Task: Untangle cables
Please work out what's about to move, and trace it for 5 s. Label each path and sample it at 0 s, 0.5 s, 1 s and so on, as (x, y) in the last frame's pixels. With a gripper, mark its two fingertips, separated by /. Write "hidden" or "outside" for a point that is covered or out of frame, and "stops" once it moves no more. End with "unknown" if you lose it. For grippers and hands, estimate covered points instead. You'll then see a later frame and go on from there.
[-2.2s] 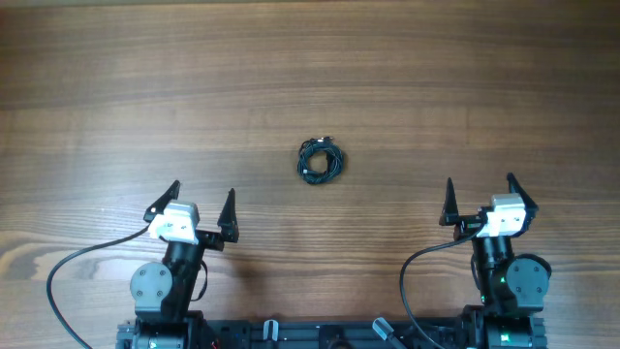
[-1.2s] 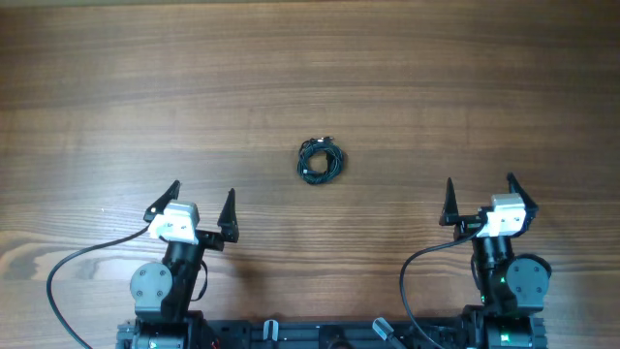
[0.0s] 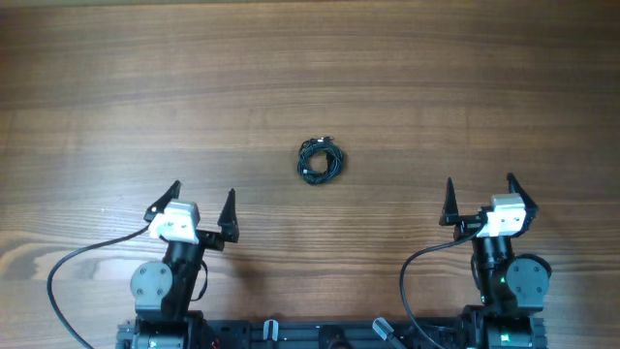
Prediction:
robot's left gripper: (180, 183)/(231, 190) (179, 180)/(229, 185) (171, 178)/(223, 184) (165, 180)/(219, 187) (168, 181)/(222, 188) (168, 171)/(221, 174) (170, 171)/(223, 173) (180, 174)/(230, 177) (183, 176)/(230, 172) (193, 178)/(237, 167) (211, 185)/(249, 168)

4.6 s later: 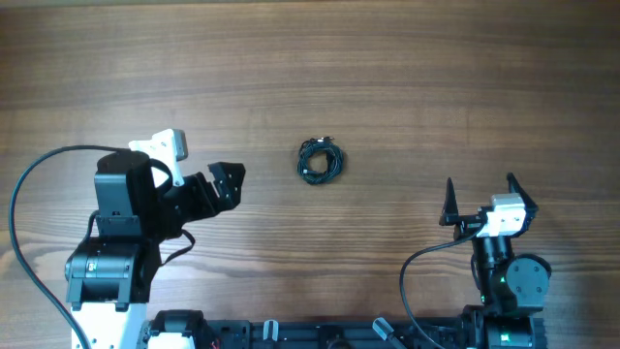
coiled black cable bundle: (321, 161) (321, 161) (320, 161) (316, 159) (312, 157) (287, 185) (279, 192) (280, 192) (291, 169) (284, 144) (279, 125)
robot's left gripper: (199, 179)/(242, 169) (212, 187)/(250, 168) (244, 164)/(281, 148) (281, 138)/(311, 137) (301, 152)/(301, 152) (253, 204)/(279, 190) (253, 191)/(278, 185) (264, 197)/(265, 197) (271, 171)/(272, 171) (267, 137)/(267, 137) (260, 135)/(260, 135)
robot's right gripper: (450, 179)/(506, 174) (450, 179)/(506, 174) (450, 179)/(506, 174) (450, 179)/(507, 174) (450, 179)/(507, 174) (450, 179)/(506, 174) (450, 179)/(506, 174) (450, 179)/(507, 174) (450, 179)/(507, 174) (452, 172)/(459, 185) (420, 134)/(430, 145)

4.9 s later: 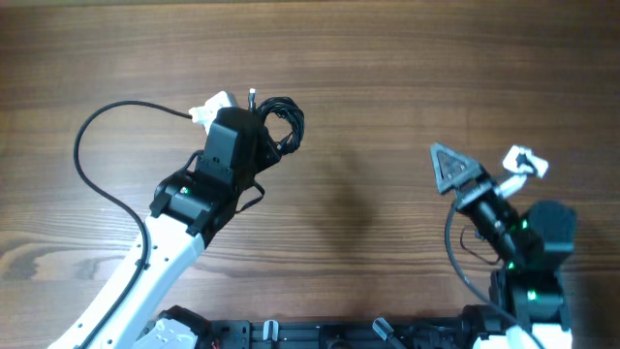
coiled black cable bundle: (278, 124) (283, 129) (304, 140) (323, 151) (328, 165) (337, 163) (341, 164) (347, 166) (343, 171) (333, 169) (346, 189)
robot's left gripper: (260, 135)/(260, 135) (267, 142)/(267, 142) (287, 150)/(287, 150) (313, 167)/(313, 167) (301, 164)/(301, 164) (318, 168)/(318, 168) (322, 168)/(322, 168) (337, 172)/(337, 172) (323, 181)/(323, 181) (334, 175)/(335, 175) (334, 184)/(334, 184)
robot's right gripper: (432, 144)/(447, 157) (357, 159)/(357, 161) (315, 175)/(315, 175) (327, 163)/(328, 164) (336, 159)/(338, 160) (329, 173)/(331, 182) (334, 178)/(335, 189) (333, 180)/(334, 186) (341, 175)/(341, 176) (357, 141)/(364, 157) (356, 188)/(362, 165)

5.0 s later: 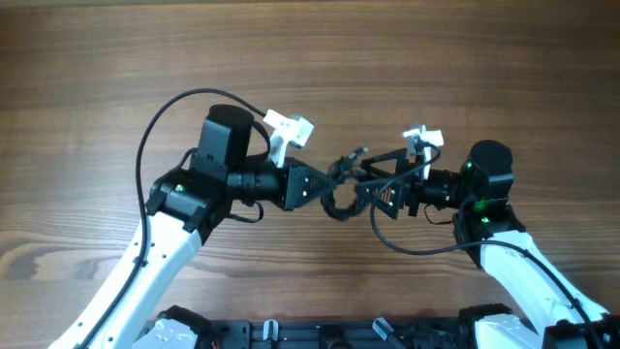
coiled black cable bundle: (346, 189) (356, 197) (362, 166) (360, 191) (356, 200) (351, 183) (347, 169) (348, 162) (346, 153) (346, 158) (345, 164)
robot's left gripper: (334, 184)/(334, 184) (328, 181)/(353, 192) (307, 173)/(344, 166) (351, 192)/(368, 202) (343, 194)/(345, 195) (323, 149)/(324, 148) (343, 166)/(345, 165) (339, 162)/(340, 162) (335, 149)/(337, 148) (339, 154)/(341, 154) (337, 156)/(339, 156)
robot's right gripper: (356, 188)/(362, 165) (359, 181)/(359, 180) (370, 153)/(370, 154) (359, 185)/(359, 184) (371, 184)/(373, 164) (358, 171)/(366, 174) (356, 170)/(359, 171) (357, 168)/(358, 167) (348, 196)/(352, 180) (353, 169)/(356, 170) (353, 176)/(354, 175)

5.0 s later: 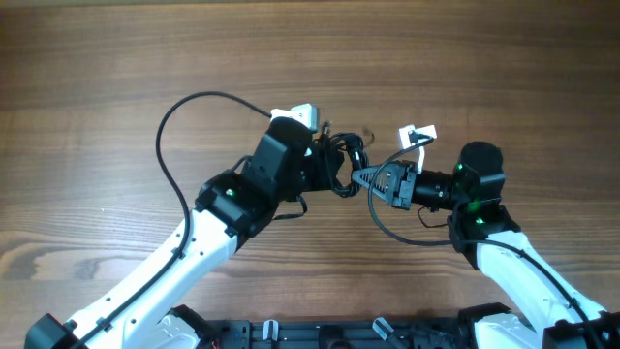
coiled black cable bundle: (345, 164) (340, 166) (338, 171) (355, 196) (341, 180) (346, 179) (342, 180) (341, 175) (351, 177) (349, 175) (320, 161)
robot's left gripper: (337, 156)/(339, 156) (328, 153)/(329, 153) (334, 163)/(335, 164) (352, 195)/(354, 196) (337, 167)/(338, 167) (341, 174)/(342, 175) (338, 170)/(340, 170) (335, 165)/(336, 164) (348, 169)/(349, 169) (356, 172)/(357, 172) (306, 139)/(307, 138)
robot's right gripper: (353, 176)/(354, 175) (352, 191)/(359, 181) (347, 169)/(354, 163) (348, 162)/(350, 160) (363, 163)/(368, 160) (352, 170)/(353, 168) (351, 177)/(352, 175) (352, 181)/(352, 177) (352, 188)/(351, 181) (353, 198)/(350, 180) (346, 180)/(354, 174)

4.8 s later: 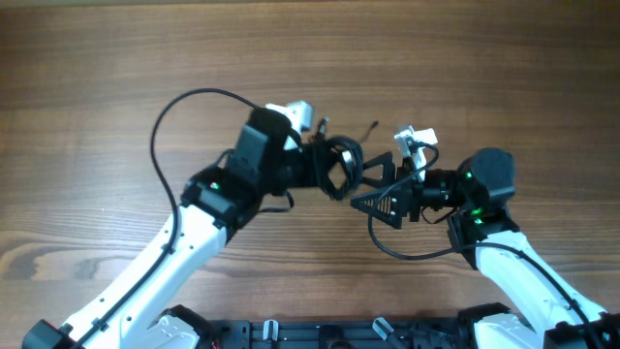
coiled black cable bundle: (340, 166) (291, 153) (298, 157) (305, 162) (307, 167) (289, 159) (272, 151) (290, 162) (308, 173) (314, 171) (317, 166)
robot's left gripper: (333, 155)/(334, 155) (277, 148)/(279, 148) (266, 144)/(267, 143) (296, 158)/(297, 158) (296, 160)/(297, 160) (259, 144)/(260, 144) (259, 145)/(261, 144) (293, 155)/(295, 155) (300, 161)/(302, 160) (310, 166)/(311, 165) (322, 152)/(323, 152)
robot's right gripper: (351, 201)/(348, 176) (349, 166)/(357, 155) (312, 169)/(329, 153) (304, 160)/(334, 142) (317, 157)/(318, 156) (306, 168)/(307, 168) (309, 157)/(334, 153) (300, 176)/(323, 161) (319, 169)/(320, 168) (329, 178)/(330, 177) (330, 172)/(331, 171)

